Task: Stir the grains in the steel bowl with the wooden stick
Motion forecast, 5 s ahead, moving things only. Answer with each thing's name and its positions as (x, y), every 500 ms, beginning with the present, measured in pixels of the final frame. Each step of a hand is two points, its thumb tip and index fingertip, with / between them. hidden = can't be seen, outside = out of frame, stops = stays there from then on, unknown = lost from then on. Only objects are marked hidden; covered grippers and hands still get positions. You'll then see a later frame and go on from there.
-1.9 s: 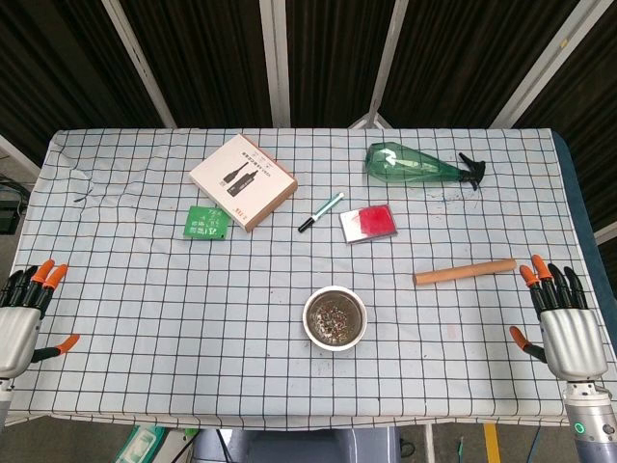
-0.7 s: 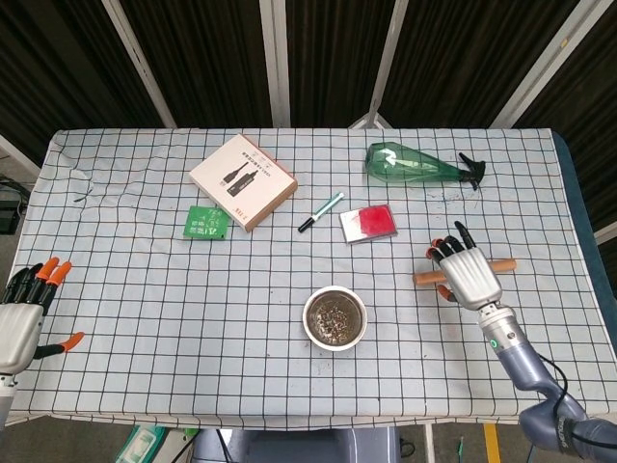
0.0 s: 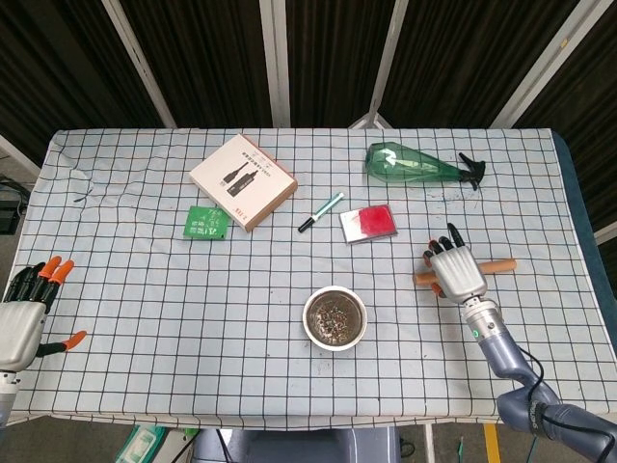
wooden stick: (465, 272) (465, 272) (464, 271) (464, 269) (464, 269) (463, 270) (461, 271) (457, 270) (454, 265) (451, 257) (450, 252)
right robot hand: (433, 284)/(427, 263) (428, 285)/(420, 262) (429, 280)/(424, 263) (430, 280)/(424, 264) (430, 280)/(425, 265) (429, 280)/(424, 266) (427, 279)/(423, 265) (424, 277)/(421, 263) (425, 270)/(425, 254) (430, 254)/(435, 235) (440, 247)/(447, 228)

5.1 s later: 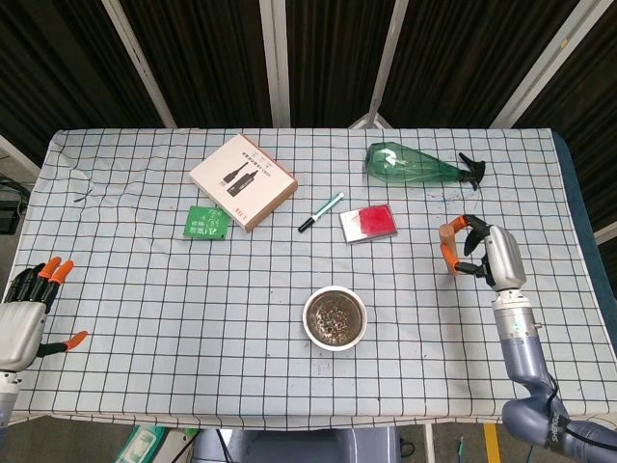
wooden stick: (450, 251) (442, 255) (401, 276) (358, 301) (347, 304) (346, 302) (344, 303) (340, 305) (343, 308) (343, 308) (359, 284)
right robot hand: (443, 246)/(449, 228) (439, 252)/(449, 230) (402, 277)/(410, 252) (361, 305)/(357, 283) (347, 305)/(346, 283) (346, 302)/(345, 281) (343, 305)/(343, 283) (339, 307)/(339, 284) (341, 307)/(341, 286) (341, 309)/(343, 286) (357, 287)/(361, 261)

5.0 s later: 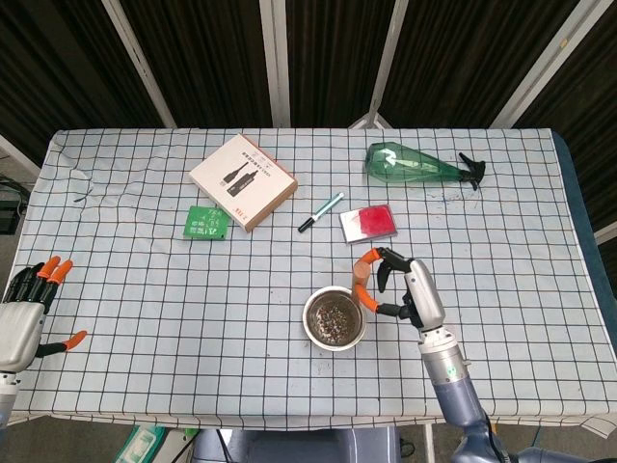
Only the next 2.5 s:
wooden stick: (359, 284) (438, 251) (496, 257) (504, 270) (489, 278) (457, 285)
right robot hand: (357, 287)/(361, 261) (431, 251)/(437, 230) (478, 258)/(484, 239) (477, 273)/(481, 256) (462, 286)/(464, 269) (450, 299)/(444, 264)

